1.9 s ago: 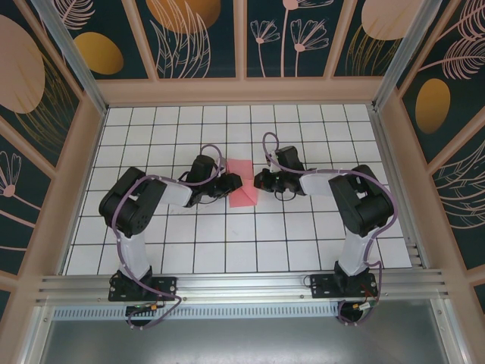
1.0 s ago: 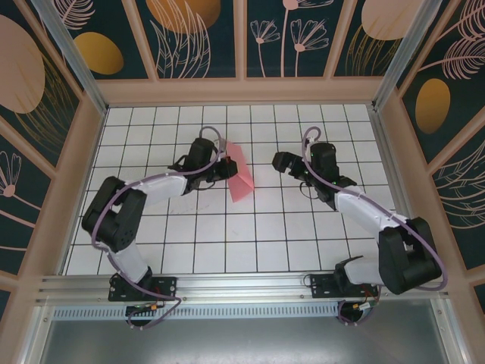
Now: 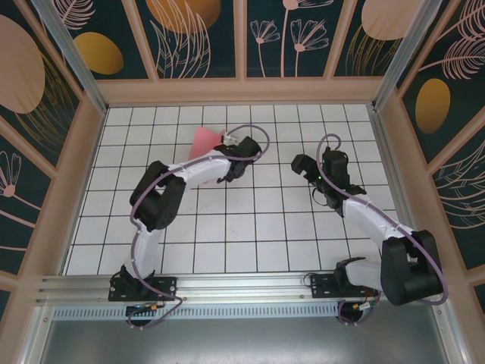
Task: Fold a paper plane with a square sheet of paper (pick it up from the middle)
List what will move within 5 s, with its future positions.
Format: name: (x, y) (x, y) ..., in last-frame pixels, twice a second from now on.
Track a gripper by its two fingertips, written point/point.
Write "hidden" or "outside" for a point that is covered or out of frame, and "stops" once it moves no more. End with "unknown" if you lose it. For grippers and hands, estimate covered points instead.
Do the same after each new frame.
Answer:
pink folded paper: (205, 154) (221, 160) (236, 167) (237, 174) (237, 174) (244, 178) (250, 183) stops
robot's left gripper: (214, 161)/(214, 161) (229, 173)/(232, 174) (242, 159)/(260, 163) (202, 160)/(226, 155) (184, 179)/(204, 167) (187, 178)/(207, 166) (216, 174)/(229, 167) (247, 169)/(256, 165) stops
robot's right gripper: (298, 161)/(317, 173) (308, 163)/(327, 177) (304, 162)/(323, 176) (263, 165)/(275, 169) (221, 170)/(228, 171) (228, 185)/(234, 184) (257, 180)/(268, 182) (265, 191)/(276, 198) (258, 198)/(267, 204) (256, 196)/(263, 202) (259, 201)/(259, 201)

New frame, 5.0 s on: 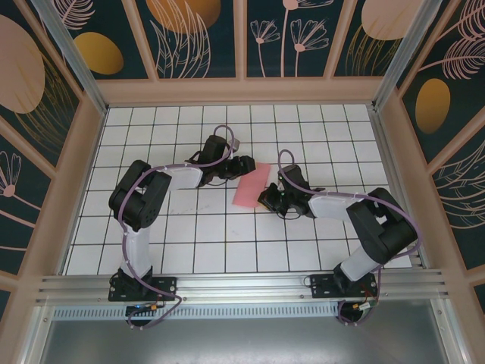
robot's left gripper: (247, 170)/(255, 167) (246, 171)/(255, 168) (244, 176)/(252, 174) (244, 176)/(251, 174) (244, 176)/(251, 174) (242, 175)/(251, 172) (234, 173)/(243, 171) (234, 178)/(240, 177) stops
robot's right gripper: (259, 201)/(259, 201) (258, 199)/(258, 199) (261, 202)/(263, 203) (261, 209)/(265, 212) (261, 204)/(262, 205) (257, 194)/(257, 195) (257, 198)/(257, 199) (259, 204)/(260, 204) (246, 196)/(246, 196) (241, 192)/(242, 192) (240, 192)/(241, 192)

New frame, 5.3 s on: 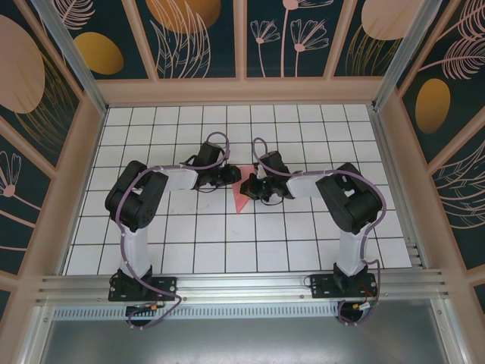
robot's left gripper: (234, 179)/(240, 177) (234, 179)/(240, 177) (234, 179)/(240, 177) (234, 179)/(240, 177) (224, 174)/(232, 171) (219, 179)/(226, 175) (225, 181)/(228, 180) (236, 188)/(236, 188) stops
robot's right gripper: (240, 192)/(240, 193) (238, 191)/(238, 191) (239, 193)/(240, 193) (240, 193)/(240, 193) (239, 192)/(241, 193) (236, 191)/(240, 193) (240, 193)/(240, 193) (240, 193)/(240, 193) (240, 193)/(240, 193) (242, 194)/(242, 194) (240, 204)/(240, 204)

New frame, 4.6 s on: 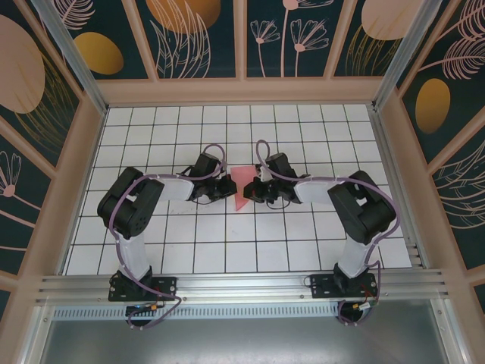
robot's left gripper: (236, 191)/(236, 191) (235, 191)/(236, 191) (235, 191)/(236, 191) (235, 191)/(236, 191) (235, 191)/(236, 191) (235, 191)/(236, 191) (235, 191)/(236, 191) (235, 191)/(235, 191) (234, 189)/(235, 189) (236, 196)/(237, 195) (239, 202)/(240, 201)
robot's right gripper: (242, 195)/(243, 196) (240, 205)/(240, 205) (241, 208)/(241, 208) (240, 208)/(241, 208) (236, 208)/(237, 208) (237, 211)/(238, 211) (239, 200)/(240, 200) (246, 196)/(246, 196) stops

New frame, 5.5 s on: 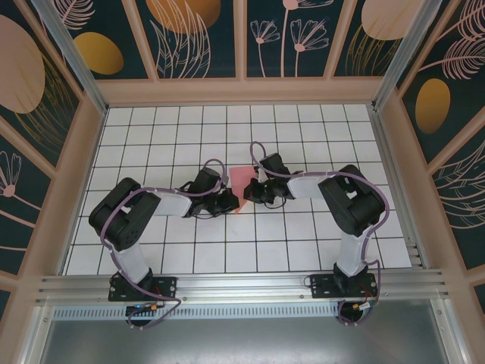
robot's right gripper: (244, 197)/(244, 197) (244, 197)/(245, 197) (250, 184)/(250, 184) (250, 187)/(250, 187) (249, 194)/(249, 194) (259, 181)/(259, 181) (250, 190)/(250, 190) stops

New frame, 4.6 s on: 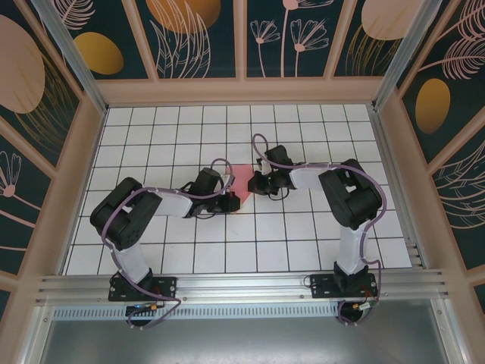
robot's left gripper: (240, 206)/(240, 206) (237, 210)/(237, 210) (235, 213)/(236, 213) (231, 214)/(231, 214) (236, 193)/(237, 193) (235, 192)/(235, 192) (233, 193)/(234, 193) (233, 193)/(233, 193) (233, 193)/(233, 193) (230, 184)/(237, 184) (229, 177)/(243, 179)
robot's right gripper: (249, 190)/(249, 190) (248, 190)/(249, 190) (248, 190)/(249, 190) (248, 190)/(249, 190) (247, 181)/(252, 183) (252, 178)/(259, 181) (251, 183)/(258, 186) (249, 185)/(254, 187) (248, 188)/(251, 189) (249, 182)/(249, 182) (253, 175)/(253, 176)

